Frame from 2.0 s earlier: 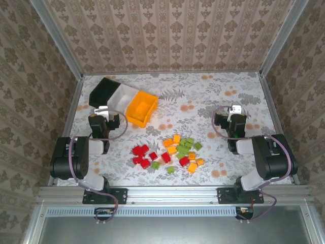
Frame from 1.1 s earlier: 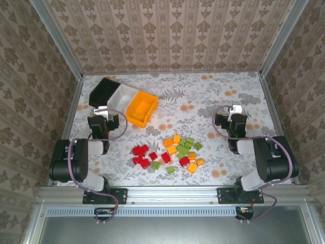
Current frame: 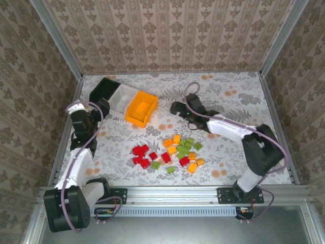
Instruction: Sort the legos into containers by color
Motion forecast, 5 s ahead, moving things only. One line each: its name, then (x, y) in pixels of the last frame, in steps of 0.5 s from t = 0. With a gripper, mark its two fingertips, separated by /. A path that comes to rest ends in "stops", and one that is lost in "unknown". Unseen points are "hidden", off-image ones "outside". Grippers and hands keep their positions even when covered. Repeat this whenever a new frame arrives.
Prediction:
black, white and orange three-bin container: (123, 101) (123, 101) (127, 105) (142, 109) (156, 113) (169, 117) stops
robot's left gripper: (90, 110)/(103, 100) (99, 121)/(111, 111) (102, 122)/(114, 112) (107, 120)/(119, 111) (109, 120)/(121, 111) (109, 120)/(121, 112) (113, 122)/(126, 114) (121, 124)/(134, 119) stops
robot's right gripper: (175, 107)/(190, 113) (149, 107)/(161, 112) (159, 107)/(160, 107) (194, 103)/(196, 103) (200, 113)/(202, 114) (201, 114)/(203, 114) (196, 118)/(208, 119) (198, 149)/(211, 149) (195, 144)/(208, 145) (196, 144)/(209, 145) (200, 145)/(207, 146)

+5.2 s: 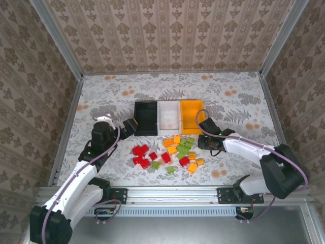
red lego brick: (137, 150) (137, 150) (137, 150) hidden hidden hidden hidden hidden (168, 119) (166, 118) (165, 116)
robot's left gripper: (121, 127)/(134, 121) (121, 133)/(135, 127) (122, 139)/(135, 134) (130, 148)/(144, 147) (133, 147)/(142, 146) (130, 148)/(141, 147) (131, 149)/(138, 148) (139, 135)/(146, 135) (166, 110)/(174, 111) (161, 107)/(178, 110) (143, 132)/(161, 134)
robot's right gripper: (201, 143)/(206, 143) (189, 117)/(194, 117) (185, 113)/(196, 114) (191, 122)/(203, 123) (194, 122)/(207, 124) (195, 122)/(208, 124) (197, 122)/(209, 124) (201, 123)/(213, 126) (206, 127)/(218, 130) (202, 136)/(214, 138) (196, 161)/(208, 160)

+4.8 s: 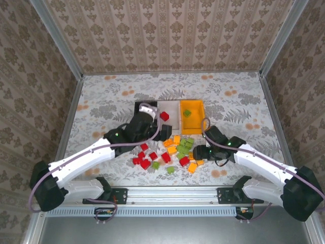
orange lego brick: (200, 162) hidden hidden hidden (145, 124) (142, 123) stops
robot's left gripper: (151, 123)/(169, 127) (139, 130)/(158, 131) (133, 130)/(151, 130) (121, 137)/(138, 134) (119, 143)/(136, 139) (120, 143)/(136, 139) (122, 142)/(138, 138) (122, 142)/(138, 137) (122, 142)/(138, 138) (122, 142)/(138, 138) (121, 145)/(137, 141)
robot's right gripper: (196, 155)/(208, 154) (197, 162)/(207, 161) (201, 160)/(206, 159) (159, 125)/(164, 124) (139, 119)/(148, 116) (154, 125)/(166, 121) (185, 158)/(197, 155) (186, 169)/(197, 165) (188, 168)/(196, 165) (154, 135)/(162, 132) (139, 117)/(147, 115)

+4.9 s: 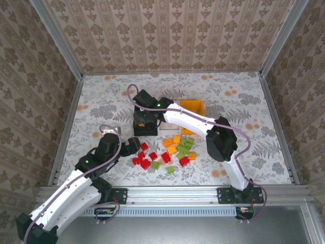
orange lego brick: hidden (144, 119) hidden (148, 113) (148, 113) (148, 113) (148, 113) hidden hidden hidden hidden
robot's left gripper: (121, 145)/(137, 141) (122, 148)/(138, 145) (132, 147)/(147, 147) (149, 148)/(160, 151) (150, 150)/(160, 154) (150, 151)/(160, 155) (147, 152)/(157, 157) (150, 153)/(156, 156) (163, 117)/(169, 119) (169, 111)/(178, 113) (165, 103)/(183, 107)
robot's right gripper: (139, 118)/(146, 115) (138, 114)/(149, 112) (147, 111)/(159, 109) (177, 119)/(190, 119) (187, 118)/(199, 118) (190, 116)/(203, 118) (191, 116)/(204, 117) (193, 115)/(206, 116) (196, 119)/(209, 121) (197, 126)/(209, 128) (185, 145)/(197, 142)

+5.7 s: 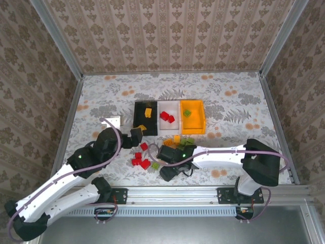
red lego brick: hidden hidden (168, 158) (168, 158) hidden hidden hidden hidden hidden (166, 125) (166, 125)
robot's left gripper: (118, 129)/(138, 129) (111, 131)/(131, 129) (118, 132)/(137, 131) (122, 135)/(140, 133) (118, 134)/(136, 133) (117, 136)/(135, 134) (117, 136)/(135, 134) (119, 139)/(136, 136) (124, 147)/(140, 145) (133, 149)/(147, 152) (138, 146)/(150, 150)
robot's right gripper: (165, 174)/(174, 166) (168, 168)/(173, 164) (186, 119)/(192, 119) (181, 117)/(192, 117) (163, 157)/(173, 151) (165, 163)/(174, 157) (165, 157)/(169, 154) (166, 116)/(171, 115) (160, 116)/(172, 114) (168, 119)/(180, 117) (173, 118)/(186, 116)

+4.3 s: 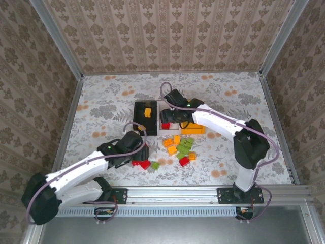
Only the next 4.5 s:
red lego brick: (144, 146) hidden hidden hidden hidden hidden (175, 119) (175, 119) hidden hidden
robot's left gripper: (130, 151)/(145, 151) (137, 147)/(150, 150) (141, 146)/(151, 149) (143, 145)/(149, 148) (159, 122)/(165, 124) (164, 112)/(174, 114) (161, 112)/(176, 116) (143, 131)/(159, 132) (139, 132)/(157, 133) (128, 140)/(145, 139)
robot's right gripper: (164, 118)/(176, 117) (172, 120)/(184, 119) (175, 117)/(188, 116) (181, 117)/(194, 117) (192, 123)/(205, 124) (196, 137)/(208, 137) (188, 151)/(200, 149) (190, 153)/(200, 152) (197, 156)/(203, 155) (171, 131)/(177, 130)

